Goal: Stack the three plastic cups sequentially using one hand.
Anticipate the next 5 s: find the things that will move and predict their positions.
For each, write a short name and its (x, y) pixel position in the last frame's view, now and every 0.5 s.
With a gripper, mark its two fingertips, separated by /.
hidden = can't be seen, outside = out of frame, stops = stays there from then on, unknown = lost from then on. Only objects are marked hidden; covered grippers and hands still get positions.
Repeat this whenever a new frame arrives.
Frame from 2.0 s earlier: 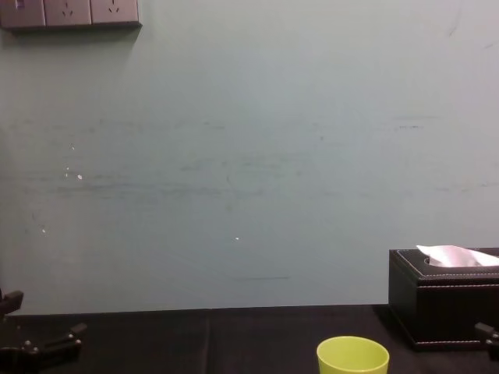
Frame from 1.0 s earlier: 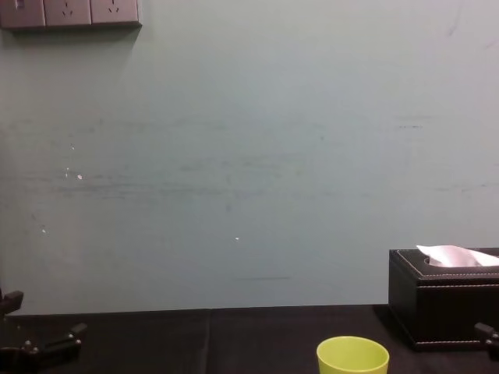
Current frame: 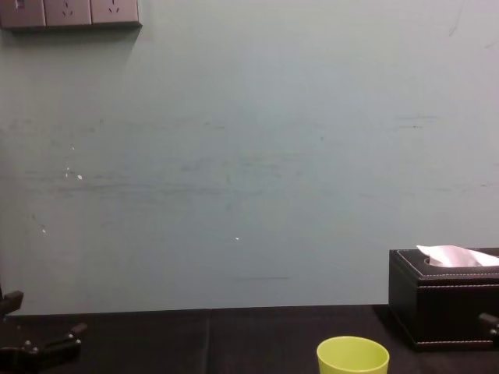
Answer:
right gripper: (483, 319)/(477, 372) (497, 312)/(497, 366) outside outside outside outside outside outside outside outside outside

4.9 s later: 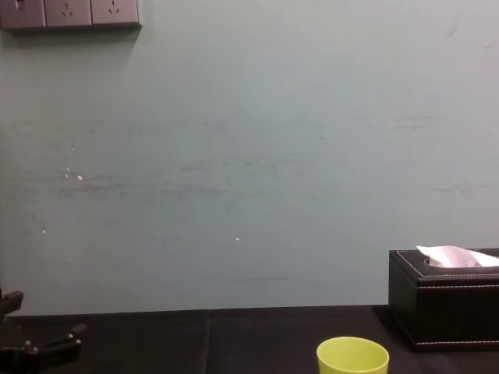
blue plastic cup: hidden hidden hidden (497, 371) (464, 321) (407, 293) (375, 296) (359, 293) (357, 302) (354, 311) (352, 321)
right gripper: outside outside outside outside (456, 268)/(429, 295) (412, 261)/(380, 285) (379, 265)/(349, 288) (364, 263)/(334, 285) (362, 272)/(331, 295) (360, 281)/(329, 305) (357, 291)/(326, 316)

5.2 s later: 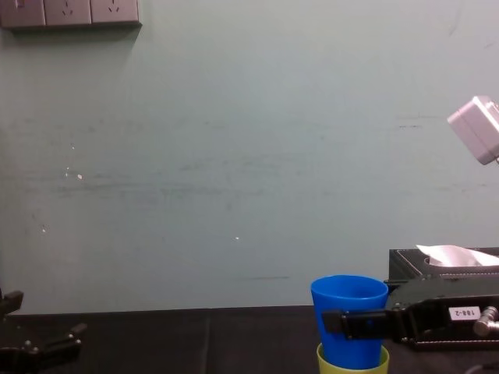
blue plastic cup: (351, 326) (352, 349) (353, 372) stops
right gripper: (356, 295)/(325, 321) (359, 293)/(324, 323) (379, 287)/(336, 321) (424, 297)/(386, 338) (454, 322)/(430, 371) outside outside outside outside outside outside

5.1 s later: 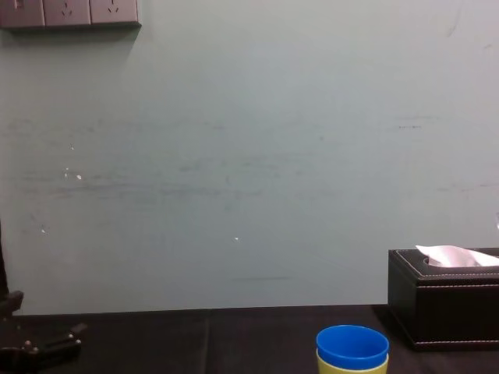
purple plastic cup: hidden hidden hidden (379, 372) (388, 333) (380, 294) (367, 289) (357, 295) (353, 304) (351, 326) (353, 354)
right gripper: outside outside outside (391, 360)/(355, 372) (398, 301)/(369, 331) (387, 260)/(362, 284) (373, 258)/(349, 279) (362, 265)/(338, 286) (357, 275)/(333, 298) (360, 281)/(330, 306) (367, 277)/(329, 306)

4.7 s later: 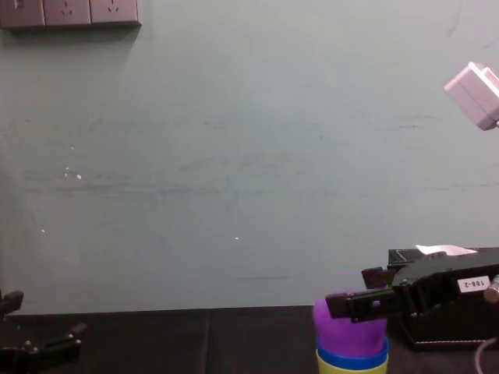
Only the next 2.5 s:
purple plastic cup: (352, 342) (353, 362) stops
right gripper: (365, 279)/(329, 306) (369, 276)/(329, 305) (460, 256)/(416, 285) (480, 316)/(458, 341) (492, 352)/(483, 372) (491, 351)/(482, 372)

